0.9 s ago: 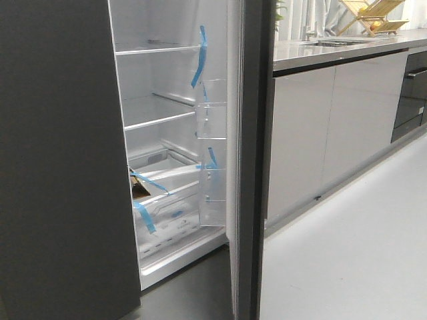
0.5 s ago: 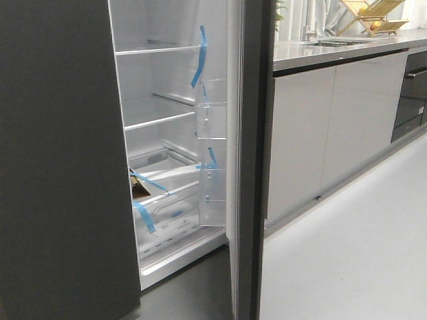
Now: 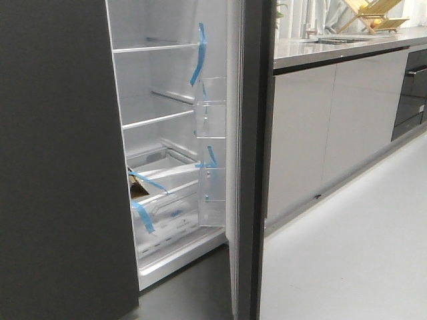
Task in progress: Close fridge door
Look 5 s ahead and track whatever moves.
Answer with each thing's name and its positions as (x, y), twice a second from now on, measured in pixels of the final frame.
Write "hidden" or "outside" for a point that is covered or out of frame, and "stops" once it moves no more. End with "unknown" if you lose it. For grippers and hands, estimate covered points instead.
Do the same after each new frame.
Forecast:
dark gray fridge door: (244, 155) (235, 157) (227, 160) (226, 163) (244, 163) (262, 163) (280, 163) (284, 163) stops

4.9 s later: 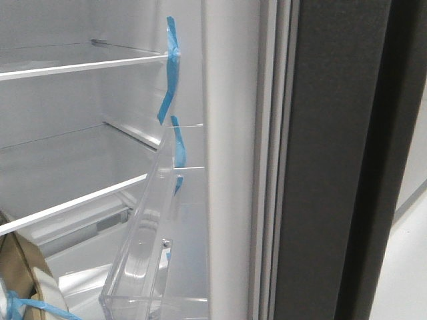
dark gray fridge door: (284, 163) (284, 163) (284, 163) (206, 161) (141, 159) (131, 159) stops

